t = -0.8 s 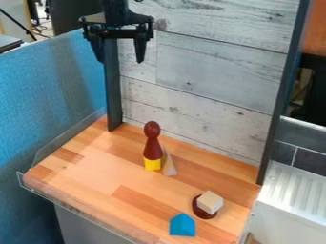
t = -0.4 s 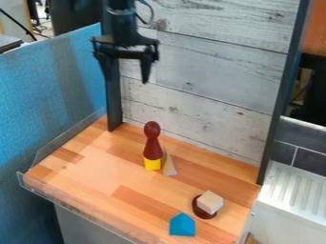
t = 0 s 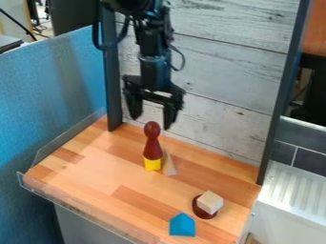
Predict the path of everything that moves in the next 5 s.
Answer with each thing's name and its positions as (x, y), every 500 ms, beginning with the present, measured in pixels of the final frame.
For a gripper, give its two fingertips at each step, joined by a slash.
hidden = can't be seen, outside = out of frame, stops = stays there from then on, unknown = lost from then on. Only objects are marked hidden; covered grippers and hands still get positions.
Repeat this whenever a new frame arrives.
blue triangular block: (182, 226) (182, 226) (182, 226) (182, 226) (182, 226) (183, 226) (183, 226) (185, 226) (193, 210) (200, 183) (205, 185)
black robot gripper: (134, 120)/(166, 129) (157, 147)/(171, 162) (172, 173)/(173, 191) (175, 196)/(168, 217) (179, 219)/(164, 242) (182, 220)/(169, 242) (184, 221)/(173, 242) (187, 222)/(180, 241) (194, 208)/(191, 221) (201, 181)/(199, 193) (205, 183)/(206, 196)

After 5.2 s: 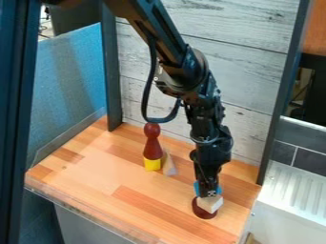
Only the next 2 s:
blue triangular block: (207, 185) (210, 190) (210, 192) (208, 192) (206, 192)
black robot gripper: (206, 184)/(208, 197) (209, 188)/(211, 201) (206, 185)/(216, 205) (202, 169)/(212, 187) (200, 159)/(210, 176)

